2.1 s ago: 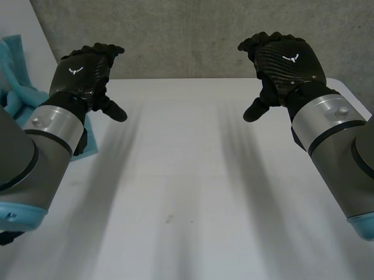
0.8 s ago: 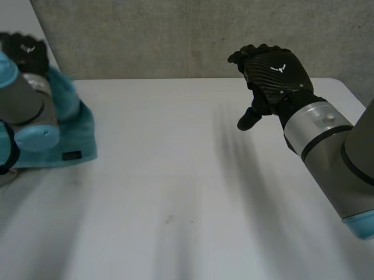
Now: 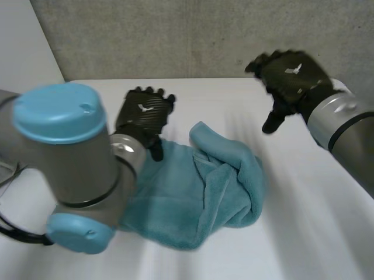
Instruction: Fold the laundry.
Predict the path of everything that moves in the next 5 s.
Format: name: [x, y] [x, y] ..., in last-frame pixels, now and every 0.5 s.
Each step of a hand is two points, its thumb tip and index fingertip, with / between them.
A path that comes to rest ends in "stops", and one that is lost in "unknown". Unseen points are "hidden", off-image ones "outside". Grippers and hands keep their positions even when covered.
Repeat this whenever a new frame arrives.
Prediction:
teal towel: [181, 185] [181, 185] [184, 176] [188, 172] [190, 181] [180, 170] [179, 171] [180, 173] [182, 177] [183, 180] [189, 166]
left robot hand: [159, 159]/[172, 98] [100, 250]/[118, 188] [92, 201]/[103, 165] [88, 154]/[93, 137] [99, 115]/[103, 98] [100, 97]/[105, 79] [100, 100]/[105, 81] [100, 105]/[105, 87] [97, 119]/[102, 101] [95, 133]/[99, 114] [88, 129]/[93, 110]
right robot hand: [266, 130]/[248, 69] [243, 184]/[211, 155] [258, 170]/[234, 144] [276, 162]/[256, 134] [289, 180]/[259, 134] [245, 185]/[209, 148] [235, 170]/[208, 149] [242, 169]/[210, 145] [275, 166]/[249, 146] [308, 162]/[289, 147] [334, 141]/[321, 129]

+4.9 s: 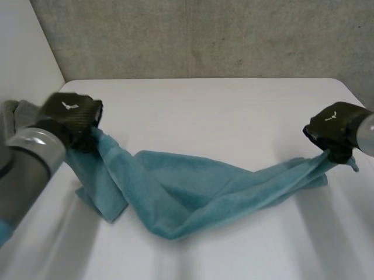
teal towel: [184, 183] [209, 97] [217, 72] [212, 88] [208, 103] [204, 101] [208, 130] [215, 166] [215, 163] [209, 157] [207, 155]
left robot hand: [92, 143]/[97, 125] [73, 69]/[74, 50] [69, 44]/[70, 25] [76, 51]/[78, 33] [82, 58]/[87, 42] [89, 89]/[93, 72] [87, 148]/[91, 130] [80, 192]/[88, 174] [91, 163]/[98, 147] [99, 146]/[107, 122] [89, 143]/[97, 101]
right robot hand: [334, 159]/[320, 148] [333, 68]/[326, 53] [337, 33]/[332, 17] [342, 35]/[337, 21] [348, 37]/[341, 24] [329, 75]/[322, 61] [338, 143]/[328, 130] [368, 174]/[357, 161] [329, 139]/[319, 127] [312, 127]/[303, 108] [322, 114]/[313, 73]

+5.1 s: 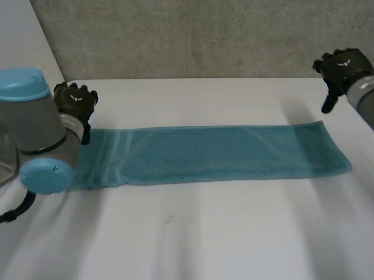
teal towel: [207, 155] [207, 155] [216, 155] [260, 164] [215, 163] [213, 168] [217, 166] [182, 172] stops
left robot hand: [87, 142]/[95, 96] [95, 168]/[105, 118] [99, 178]/[108, 126] [98, 175]/[108, 121] [99, 166]/[109, 109] [153, 150]/[169, 92] [156, 168]/[169, 113] [116, 146]/[116, 87] [160, 197]/[166, 143] [151, 195]/[157, 143] [146, 145]/[160, 75]
right robot hand: [325, 111]/[316, 65] [332, 155]/[321, 125] [345, 156]/[337, 142] [373, 117]/[367, 101] [146, 195]/[130, 183] [251, 176]/[232, 128] [284, 160]/[269, 138] [157, 195]/[127, 160] [207, 186]/[191, 141] [217, 184]/[198, 138] [264, 180]/[254, 129]

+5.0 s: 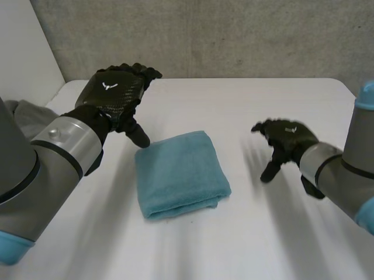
teal towel: [181, 174] [177, 174] [172, 173] [172, 168] [174, 161] [240, 136] [330, 108] [335, 111] stops
left robot hand: [146, 145]/[160, 75] [147, 163]/[161, 97] [146, 165]/[160, 99] [145, 164]/[158, 99] [141, 164]/[154, 100] [135, 167]/[147, 106] [130, 171]/[140, 113] [125, 163]/[133, 103] [107, 145]/[111, 85] [67, 133]/[68, 88] [41, 135]/[43, 113]
right robot hand: [264, 180]/[254, 129] [223, 212]/[212, 165] [204, 203]/[197, 164] [203, 183]/[197, 153] [202, 168]/[195, 140] [271, 139]/[265, 114] [364, 116]/[361, 89] outside outside [248, 130]/[230, 72] [220, 189]/[193, 136]

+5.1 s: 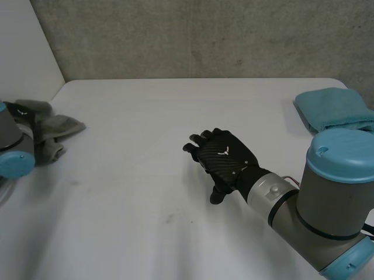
grey towel: [35, 135] [149, 152] [198, 186] [195, 182] [184, 162] [172, 146] [183, 139] [189, 165] [189, 176] [191, 176] [194, 167]
left robot hand: [36, 135]/[39, 118] [143, 136]/[151, 111] [150, 176]/[163, 124] [183, 192]/[197, 154] [170, 129]/[177, 111] [150, 91]/[154, 76] [122, 104]/[126, 91] [110, 141]/[113, 113] [138, 183]/[145, 144] [160, 193]/[167, 163] [156, 163]/[162, 146]
right robot hand: [214, 201]/[185, 148] [243, 168]/[223, 112] [261, 164]/[242, 112] [272, 176]/[250, 128] [273, 172]/[259, 125] [236, 186]/[233, 142] [256, 122]/[250, 99] [230, 148]/[211, 107] [258, 190]/[234, 141] [283, 200]/[262, 166] [291, 171]/[278, 152]

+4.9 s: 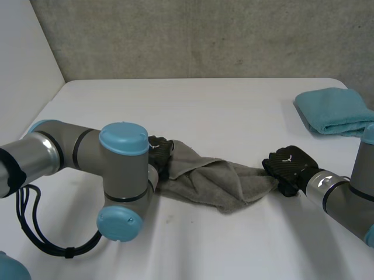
grey towel: [192, 176] [202, 134] [196, 131] [184, 65] [170, 158] [169, 160] [169, 158] [172, 153] [187, 137] [185, 71] [184, 98]
left robot hand: [164, 177]/[169, 159] [125, 110]/[131, 93] [113, 101]/[119, 86] [108, 71]/[113, 55] [115, 186]/[127, 150] [102, 204]/[110, 174] [87, 213]/[92, 191] [77, 182]/[82, 166] [40, 139]/[47, 121] [50, 25]/[54, 20] [75, 99]/[79, 86]
right robot hand: [283, 191]/[269, 172] [325, 92]/[313, 74] [295, 76]/[283, 58] [293, 71]/[285, 52] [280, 180]/[269, 161] [281, 185]/[270, 166] [281, 183]/[271, 164] [286, 168]/[275, 149] [335, 126]/[322, 108] [326, 23]/[319, 18] [294, 96]/[284, 84]

